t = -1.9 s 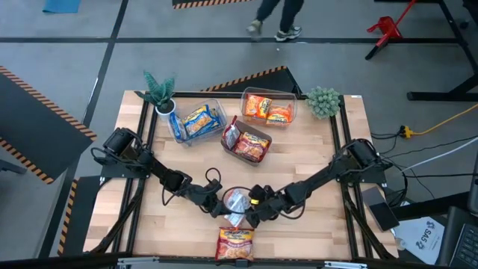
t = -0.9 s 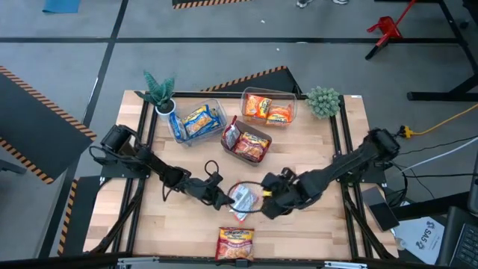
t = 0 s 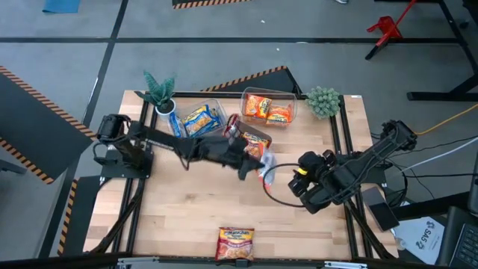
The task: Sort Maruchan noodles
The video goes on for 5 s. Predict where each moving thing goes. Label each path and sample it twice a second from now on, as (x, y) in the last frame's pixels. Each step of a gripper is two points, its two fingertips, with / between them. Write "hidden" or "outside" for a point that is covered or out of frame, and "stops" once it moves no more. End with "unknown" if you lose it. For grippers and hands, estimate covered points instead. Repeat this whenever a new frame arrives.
orange noodle packet: (266, 166) (261, 120) (261, 98) (265, 102) (265, 100) (263, 95) (264, 96) (264, 100) (267, 105) (269, 108) (271, 109)
robot's left gripper: (265, 166)/(265, 166) (264, 110)/(264, 110) (266, 97)/(266, 97) (268, 101)/(268, 101) (266, 100)/(266, 100) (258, 94)/(258, 94) (259, 94)/(259, 95) (258, 91)/(258, 91) (271, 109)/(272, 112) (269, 106)/(270, 113) (259, 99)/(261, 103)
robot's right gripper: (294, 171)/(304, 163) (300, 172)/(310, 164) (304, 160)/(315, 154) (301, 158)/(313, 154) (301, 158)/(312, 154) (299, 159)/(311, 155) (299, 159)/(310, 155) (297, 160)/(309, 156) (297, 160)/(309, 156) (294, 157)/(306, 154) (290, 150)/(302, 146)

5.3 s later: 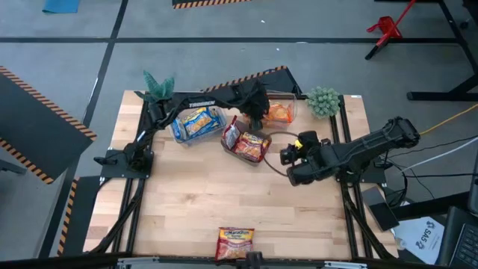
orange noodle packet: (272, 110) (270, 124) (272, 124) stops
clear plastic container: (269, 108) (272, 121) (273, 121) (274, 120) (275, 120) (277, 120) (276, 119) (273, 119) stops
dark brown container: (246, 143) (242, 152) stops
robot's left gripper: (263, 116)/(264, 119) (264, 122)/(264, 125) (256, 111)/(257, 113) (255, 111)/(255, 113) (252, 104)/(252, 107) (252, 104)/(252, 106) (251, 97)/(252, 99) (250, 106)/(250, 108) (231, 109)/(231, 112) (209, 140)/(208, 143) (211, 148)/(210, 152)
robot's right gripper: (289, 144)/(301, 141) (284, 126)/(295, 123) (276, 131)/(285, 125) (289, 123)/(299, 117) (272, 125)/(280, 119) (288, 120)/(297, 113) (274, 119)/(283, 113) (267, 130)/(274, 124) (266, 123)/(273, 116) (274, 143)/(280, 133) (281, 154)/(288, 146)

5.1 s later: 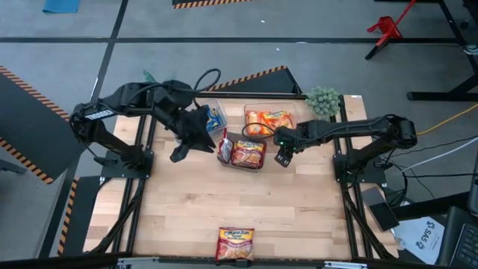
orange noodle packet: (273, 121) (272, 117) (268, 111) stops
red noodle packet: (235, 244) (235, 244) (235, 244) (235, 244) (235, 244) (235, 244) (236, 240) (239, 231) (241, 219) stops
clear plastic container: (270, 120) (269, 117) (264, 111) stops
robot's left gripper: (214, 148)/(212, 152) (215, 154)/(214, 157) (213, 151)/(212, 154) (192, 169)/(190, 172) (184, 195)/(183, 198) (203, 225)/(202, 228) (209, 241)/(208, 244) (212, 232)/(212, 235) (222, 213)/(223, 217) (224, 207)/(227, 213) (234, 220)/(236, 225)
robot's right gripper: (282, 153)/(288, 145) (281, 138)/(289, 131) (281, 119)/(290, 115) (266, 145)/(271, 140) (263, 206)/(267, 197) (250, 237)/(252, 225) (237, 242)/(239, 229) (242, 219)/(247, 207) (254, 222)/(263, 214) (253, 223)/(264, 221) (247, 218)/(259, 218)

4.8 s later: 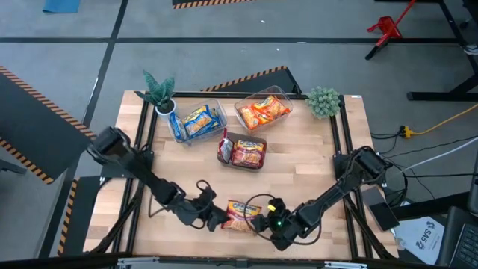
red noodle packet: (242, 217) (242, 217) (238, 217) (236, 214) (239, 194) (246, 154) stops
robot's left gripper: (227, 213)/(231, 218) (234, 225)/(237, 229) (234, 223)/(237, 226) (237, 227)/(238, 230) (237, 211)/(233, 213) (226, 179)/(221, 184) (226, 167)/(221, 172) (218, 147)/(214, 151) (171, 104)/(164, 114) (170, 105)/(170, 113) (189, 128)/(190, 134)
robot's right gripper: (251, 220)/(263, 219) (243, 216)/(255, 216) (242, 213)/(251, 212) (246, 210)/(246, 210) (248, 190)/(248, 190) (255, 150)/(255, 150) (254, 147)/(256, 147) (255, 141)/(266, 140) (279, 122)/(286, 112) (299, 123)/(302, 113) (301, 135)/(301, 126)

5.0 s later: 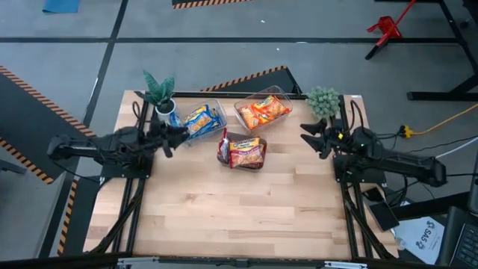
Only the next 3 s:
robot's left gripper: (189, 128)/(190, 134) (189, 137)/(190, 142) stops
robot's right gripper: (301, 135)/(301, 126) (301, 143)/(299, 134) stops

